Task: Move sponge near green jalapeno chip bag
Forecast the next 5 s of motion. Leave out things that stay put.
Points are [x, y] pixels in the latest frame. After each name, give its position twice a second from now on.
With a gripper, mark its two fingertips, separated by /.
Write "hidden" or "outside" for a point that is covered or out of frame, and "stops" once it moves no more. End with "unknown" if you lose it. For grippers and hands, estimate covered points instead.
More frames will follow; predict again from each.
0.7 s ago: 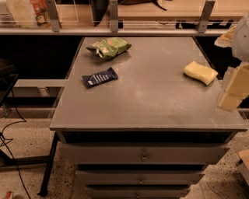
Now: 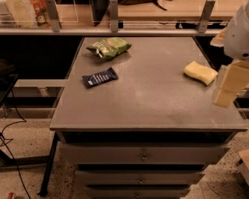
yellow sponge: [201, 73] [201, 73] [201, 73] [201, 73] [201, 73] [201, 73] [201, 73] [201, 73] [201, 74] [199, 73] [191, 69]
robot gripper: [218, 109]/[211, 43] [214, 97]/[210, 56] [213, 88]/[211, 59] [214, 81]/[212, 58] [213, 76]/[213, 58] [211, 74]/[213, 61] [209, 80]/[212, 66] [204, 85]/[209, 71] [203, 84]/[207, 73] [200, 81]/[204, 73] [194, 77]/[196, 69]

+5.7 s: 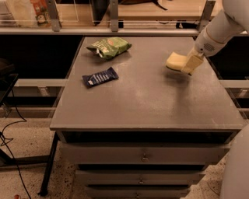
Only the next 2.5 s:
yellow sponge: [181, 64] [169, 62] [157, 60] [145, 59] [138, 59] [135, 59]
robot gripper: [184, 72]/[187, 64] [172, 70]/[174, 62] [160, 68]/[162, 60] [149, 67]/[151, 59] [142, 67]/[144, 59] [137, 68]/[140, 56]

